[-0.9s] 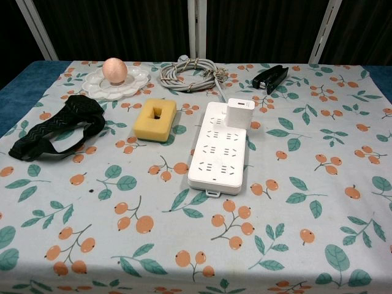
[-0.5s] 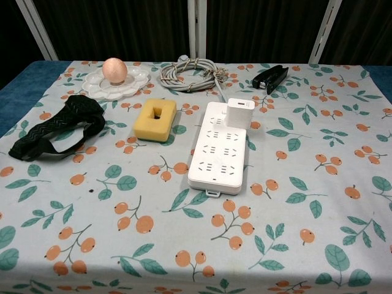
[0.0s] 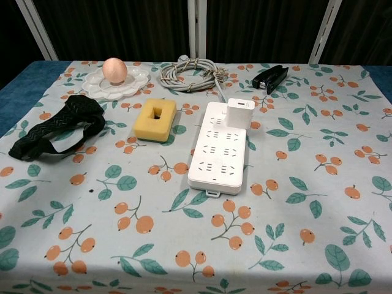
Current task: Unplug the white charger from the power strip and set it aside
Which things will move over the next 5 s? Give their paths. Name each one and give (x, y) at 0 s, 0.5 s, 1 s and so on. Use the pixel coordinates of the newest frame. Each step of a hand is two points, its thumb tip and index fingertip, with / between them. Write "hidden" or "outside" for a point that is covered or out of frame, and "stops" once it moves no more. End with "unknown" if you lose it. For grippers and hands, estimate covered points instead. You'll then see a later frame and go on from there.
white charger: (240, 113) (240, 113) (240, 113) (240, 113) (241, 113) (242, 112) (244, 111) (247, 111) (255, 111) (267, 102) (307, 112)
left robot hand: outside (130, 170)/(171, 143) (179, 188)/(217, 160) (187, 191)/(223, 162) (190, 190)/(225, 161) (191, 188)/(225, 158) (192, 187)/(226, 157) (192, 186)/(224, 155) (190, 187)/(222, 155) (190, 186)/(222, 154) (179, 164)/(210, 127)
right robot hand: outside (303, 104)/(256, 49) (251, 122)/(213, 78) (238, 133)/(203, 93) (235, 128)/(207, 101) (233, 123)/(223, 117) (236, 124)/(229, 121) (236, 122)/(232, 120) (244, 118)/(240, 117) (255, 105)/(252, 105) (293, 113)/(291, 112)

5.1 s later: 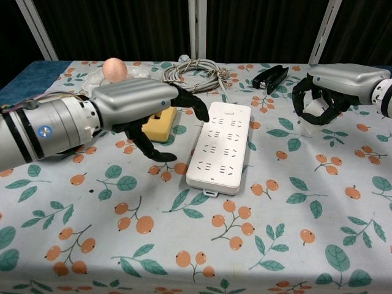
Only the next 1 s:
white charger: (316, 115) (303, 118) (298, 116)
left robot hand: (176, 158)/(207, 121) (83, 109)/(114, 63) outside
right robot hand: (303, 115)/(300, 115) (314, 107)/(290, 64) outside

